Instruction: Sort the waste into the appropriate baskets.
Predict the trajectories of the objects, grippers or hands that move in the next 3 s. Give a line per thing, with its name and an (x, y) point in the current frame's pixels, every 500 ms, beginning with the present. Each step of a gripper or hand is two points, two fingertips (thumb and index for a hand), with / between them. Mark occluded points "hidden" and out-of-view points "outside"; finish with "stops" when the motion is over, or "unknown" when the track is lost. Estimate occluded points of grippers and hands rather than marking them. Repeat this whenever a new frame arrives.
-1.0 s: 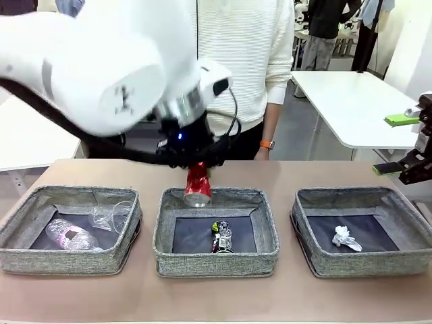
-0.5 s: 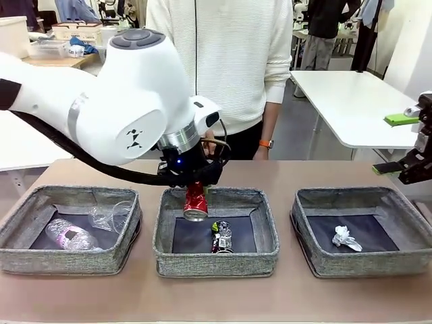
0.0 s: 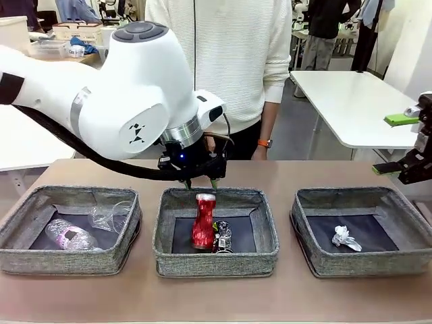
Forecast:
crushed red can: (203, 221) (183, 229) (187, 230) stops
hand on the left: (216, 146)/(213, 155) (215, 146)/(212, 155) (198, 143)/(200, 151) (173, 151)/(174, 161) (162, 166)/(158, 178) stops
hand on the right: (250, 167)/(253, 178) (249, 167)/(252, 178) (244, 167)/(247, 178) (235, 166)/(238, 178) (230, 166)/(233, 177) (232, 167)/(235, 178) (234, 167)/(236, 179)
robot's left gripper: (216, 185)/(193, 185) (223, 182)/(185, 183) (223, 171)/(188, 177) (146, 114)/(136, 145) (64, 105)/(68, 143) (72, 104)/(74, 142) (69, 103)/(72, 142)

